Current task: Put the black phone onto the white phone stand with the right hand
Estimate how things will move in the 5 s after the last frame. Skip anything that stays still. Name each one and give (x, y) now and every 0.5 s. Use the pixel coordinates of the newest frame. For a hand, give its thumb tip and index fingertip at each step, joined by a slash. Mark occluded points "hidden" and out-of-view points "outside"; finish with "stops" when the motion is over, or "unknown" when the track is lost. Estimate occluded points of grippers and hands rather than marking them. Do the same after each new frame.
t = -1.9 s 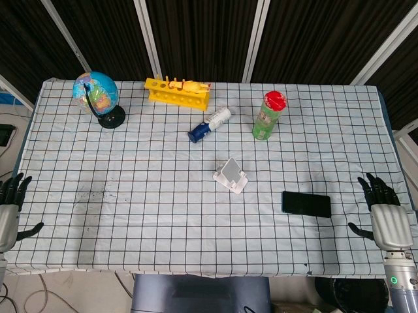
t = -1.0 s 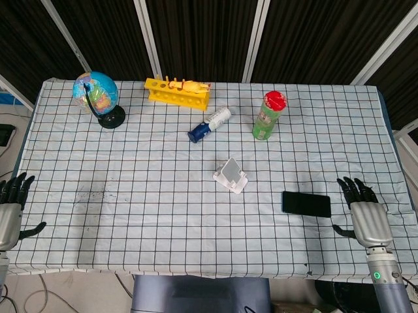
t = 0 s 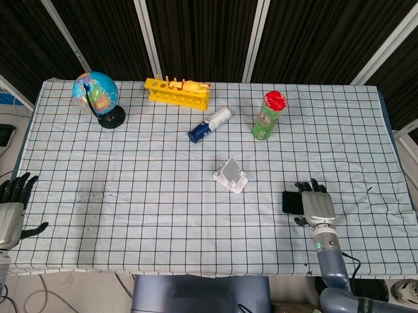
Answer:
black phone: (306, 204) (306, 204) (306, 204) (306, 204) (306, 204) (307, 205) (307, 205) (301, 202) (291, 191) (278, 179) (259, 165)
right robot hand: (295, 219)/(295, 184) (291, 215)/(292, 188) (291, 215)/(293, 188) (295, 216)/(297, 189) (296, 216)/(298, 191) (296, 216)/(299, 191) (296, 216)/(299, 191) (290, 212)/(294, 188) (284, 200)/(291, 176) (270, 186)/(280, 166) (250, 172)/(263, 152)

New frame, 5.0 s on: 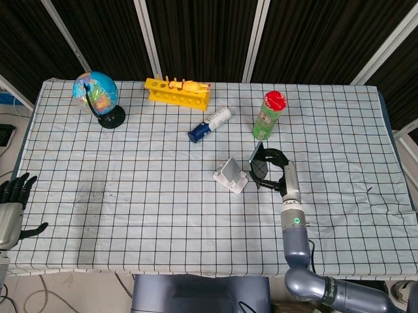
black phone: (259, 165) (242, 164) (239, 163) (235, 163) (234, 164) (233, 165) (231, 167) (229, 167) stops
right robot hand: (250, 172)/(263, 152) (234, 171)/(245, 151) (230, 170)/(242, 151) (226, 170)/(239, 151) (224, 170)/(237, 151) (223, 172)/(236, 153) (221, 173)/(234, 153) (220, 174)/(232, 153) (219, 172)/(231, 151) (217, 176)/(230, 153) (215, 177)/(231, 153)

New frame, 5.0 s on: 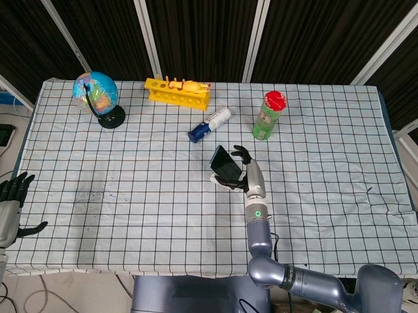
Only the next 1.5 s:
right robot hand: (215, 177)/(231, 153) (234, 184)/(249, 140) (285, 185)/(313, 143) (344, 224)/(355, 177)

